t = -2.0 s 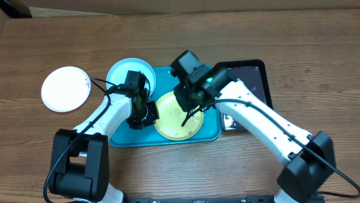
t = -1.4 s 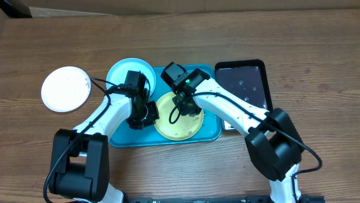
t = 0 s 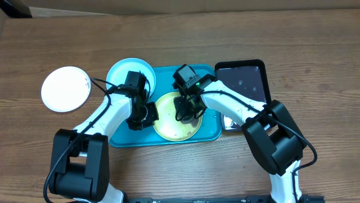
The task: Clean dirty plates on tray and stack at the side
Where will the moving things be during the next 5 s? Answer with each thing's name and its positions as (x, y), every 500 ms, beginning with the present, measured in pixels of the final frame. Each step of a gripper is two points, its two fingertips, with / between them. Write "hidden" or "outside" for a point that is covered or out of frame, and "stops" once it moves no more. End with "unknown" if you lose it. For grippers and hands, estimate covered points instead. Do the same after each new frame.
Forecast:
yellow plate: (178, 116) (178, 116) (178, 116) (178, 116) (178, 116) (179, 116) (182, 116) (179, 99) (202, 92) (226, 86) (249, 79)
green sponge: (189, 115) (173, 119) (209, 94) (239, 94) (242, 100) stops
robot's left gripper: (153, 124)/(153, 124) (153, 124)/(153, 124) (153, 124)/(154, 123) (150, 124)/(156, 122) (150, 124)/(156, 122) (151, 124)/(156, 123) (158, 126)/(159, 125) (154, 102)/(154, 102) (168, 71)/(168, 71) (207, 69)/(207, 69) (218, 71)/(219, 71)
robot's right gripper: (183, 113)/(184, 113) (172, 125)/(172, 125) (212, 89)/(212, 89) (241, 96)/(242, 96) (237, 84)/(256, 84) (270, 67)/(295, 77) stops

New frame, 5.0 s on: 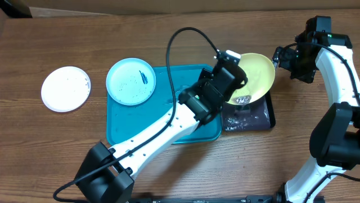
yellow plate: (249, 79) (258, 78) (256, 85) (254, 87) (238, 85) (172, 74) (76, 79) (53, 90) (60, 90) (66, 89) (65, 89)
robot's left gripper: (218, 71)/(219, 71) (232, 72)/(232, 72) (239, 78)/(239, 78) (238, 77)/(238, 78) (219, 80)/(219, 80) (155, 69)/(155, 69) (59, 103)/(59, 103) (33, 116)/(33, 116) (42, 110)/(48, 98) (61, 99)/(72, 84) (100, 90)/(100, 90)

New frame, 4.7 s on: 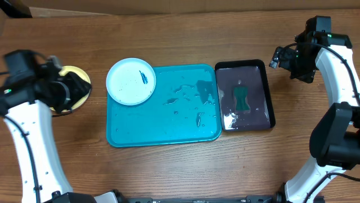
light blue plate: (131, 81) (131, 81) (131, 81) (131, 81) (131, 81) (133, 82) (143, 88) (154, 94) (165, 101) (171, 104) (171, 104)
robot's left gripper: (84, 94)/(92, 88) (97, 83)/(98, 82) (98, 84)/(106, 80) (100, 82)/(107, 79) (103, 85)/(109, 83) (107, 87)/(108, 86) (123, 101)/(123, 101) (142, 108)/(142, 108) (142, 110)/(150, 107) stops
robot's right gripper: (270, 67)/(295, 77) (270, 67)/(295, 77) (270, 67)/(295, 77) (270, 67)/(295, 77) (270, 67)/(295, 77) (270, 67)/(295, 77) (270, 67)/(295, 77) (270, 67)/(295, 77) (270, 67)/(295, 77) (270, 65)/(295, 75) (248, 79)/(263, 86)

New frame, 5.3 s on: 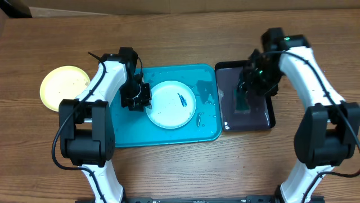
robot's right gripper: (238, 94)/(256, 96) (235, 108)/(248, 108) (235, 109)/(249, 109) (239, 111)/(246, 111) (234, 98)/(250, 99) (236, 103)/(247, 103) (241, 106)/(243, 106) stops

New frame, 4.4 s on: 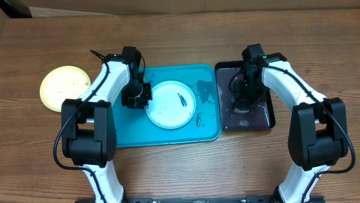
green sponge: (242, 101) (243, 99) (243, 97) (244, 96) (246, 99) (247, 95) (236, 87) (216, 80) (199, 94) (190, 103) (190, 105)
robot's left gripper: (144, 108)/(148, 107) (145, 109)/(147, 108) (147, 109)/(147, 109) (149, 111)/(149, 111) (150, 112)/(150, 112) stops
robot's right gripper: (241, 103)/(243, 103) (242, 103)/(243, 103) (242, 103)/(243, 103) (243, 95)/(244, 95) (246, 100)/(246, 100) (245, 92)/(246, 92) (243, 84)/(243, 84) (201, 85)/(201, 85) (189, 96)/(189, 96) (193, 97)/(193, 97) (193, 99)/(193, 99)

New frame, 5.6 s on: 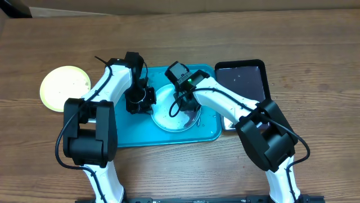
green sponge: (191, 111) (195, 100) (199, 90) (222, 83) (202, 87) (183, 93) (184, 95) (186, 93) (192, 87) (192, 83) (183, 82)
robot's right gripper: (190, 102)/(190, 102) (178, 110)/(178, 110) (187, 91)/(187, 91) (232, 85)/(233, 85) (193, 88)/(193, 88) (185, 98)/(185, 98) (186, 98)/(186, 98) (177, 106)/(177, 106) (181, 100)/(181, 100) (187, 85)/(187, 85) (173, 88)/(173, 88)

